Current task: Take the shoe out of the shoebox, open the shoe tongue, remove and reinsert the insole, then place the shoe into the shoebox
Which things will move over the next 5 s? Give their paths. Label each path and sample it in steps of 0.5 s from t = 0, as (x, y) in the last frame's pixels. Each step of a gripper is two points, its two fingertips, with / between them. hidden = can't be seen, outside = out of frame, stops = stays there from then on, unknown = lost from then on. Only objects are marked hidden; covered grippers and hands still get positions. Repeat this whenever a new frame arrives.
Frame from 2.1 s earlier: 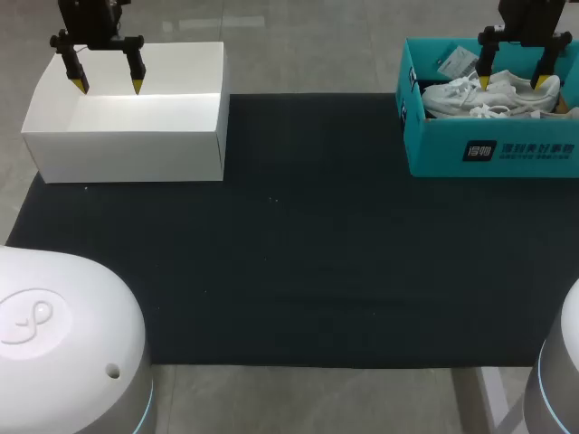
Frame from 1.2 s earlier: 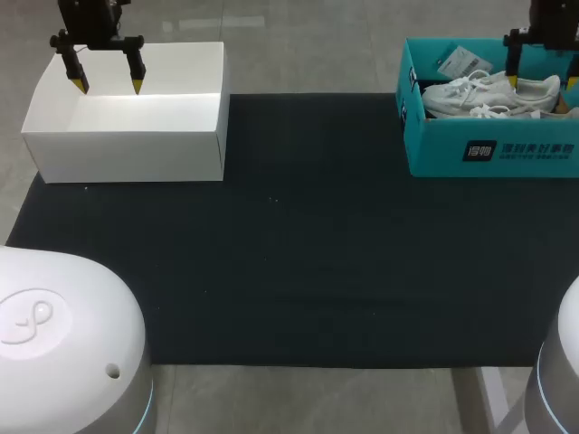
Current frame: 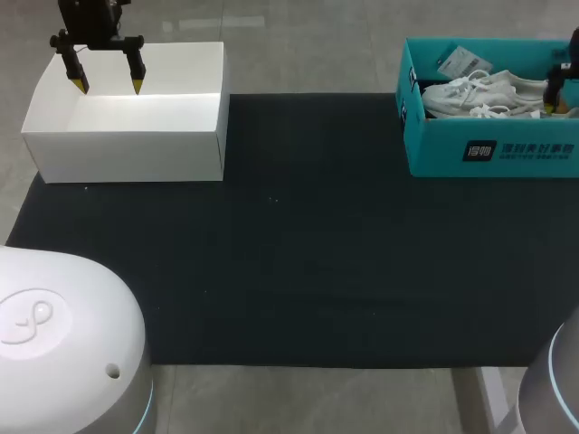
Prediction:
white sneaker: (511, 128) (511, 128) (512, 127) (515, 121) (524, 95) (524, 74) (486, 86) (447, 98) (405, 130) (369, 175) (353, 206)
robot's right gripper: (550, 113)/outside (547, 129)/outside (563, 137)/outside (577, 133)/outside outside outside outside (533, 89)/(539, 90) (487, 130)/(493, 130) (456, 172)/(463, 172) (437, 208)/(443, 209)

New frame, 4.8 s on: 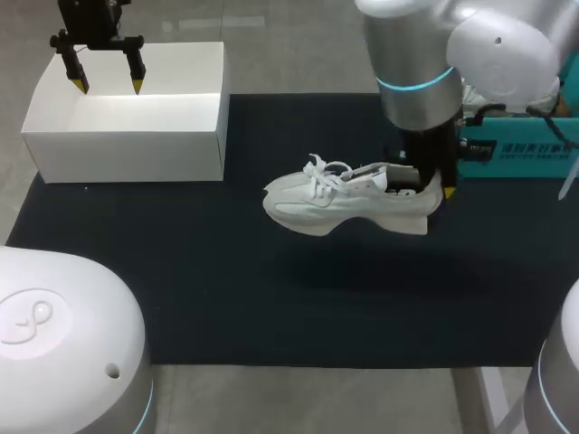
white sneaker: (354, 198) (352, 219) (350, 239) (348, 256) stops
robot's right gripper: (439, 194)/(444, 195) (433, 226)/(439, 226) (426, 246)/(432, 246) (412, 231)/(442, 231) (395, 159)/(446, 151) (418, 123)/(465, 105) (430, 129)/(458, 104) (444, 131)/(455, 108) (442, 143)/(448, 108) (443, 145)/(450, 109) (443, 198)/(447, 162)

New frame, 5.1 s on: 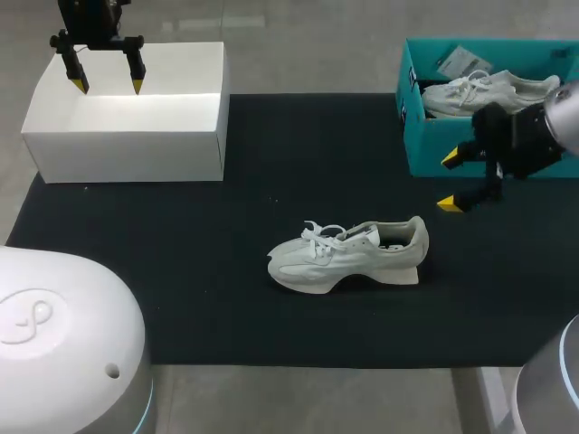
robot's right gripper: (443, 208)/(446, 171) (429, 253)/(427, 215) (428, 261)/(424, 223) (429, 254)/(423, 218) (430, 261)/(421, 224) (420, 264)/(411, 229) (404, 271)/(397, 236) (395, 276)/(391, 243) stops

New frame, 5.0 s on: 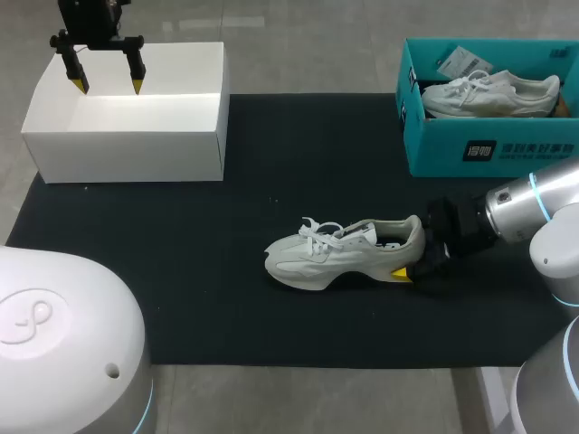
robot's left gripper: (90, 92)/(136, 92) (95, 99)/(143, 98) (120, 121)/(170, 117) (173, 151)/(223, 151) (225, 175)/(274, 178) (277, 197)/(326, 204) (319, 215)/(366, 224) (341, 220)/(386, 229) (327, 218)/(368, 226) (316, 222)/(359, 232) (330, 230)/(342, 232)

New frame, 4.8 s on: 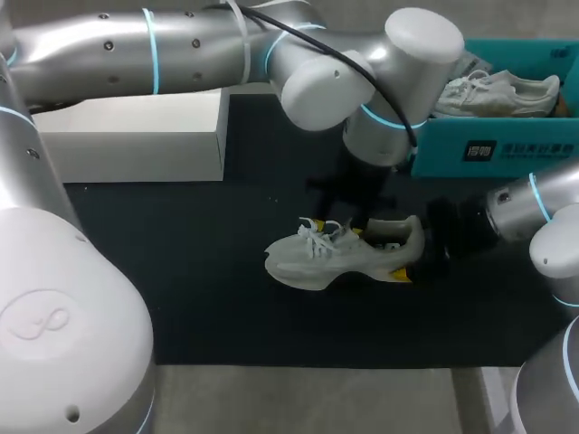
robot's left gripper: (322, 229)/(347, 234) (331, 226)/(332, 226) (294, 221)/(295, 221) (272, 239)/(274, 239) (268, 227)/(300, 237) (268, 201)/(301, 227) (287, 187)/(300, 222) (293, 185)/(287, 210) (308, 201)/(308, 202) (314, 201)/(314, 201) (328, 221)/(328, 221)

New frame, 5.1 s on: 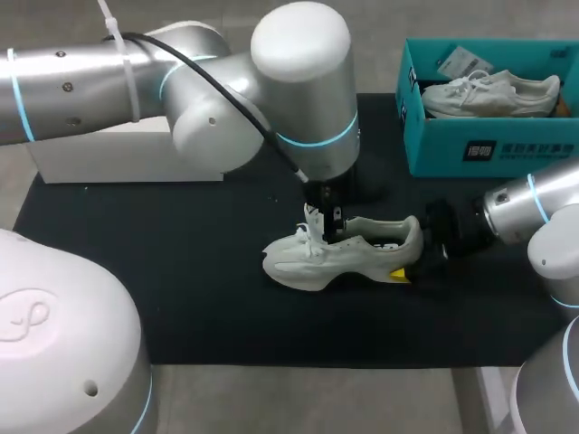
robot's left gripper: (337, 227)/(337, 227) (351, 229)/(351, 229) (375, 228)/(375, 228) (373, 242)/(373, 242) (360, 261)/(360, 261) (365, 257)/(365, 270) (367, 254)/(367, 265) (363, 253)/(364, 258) (366, 255)/(367, 255) (365, 239)/(365, 239) (368, 244)/(368, 244)

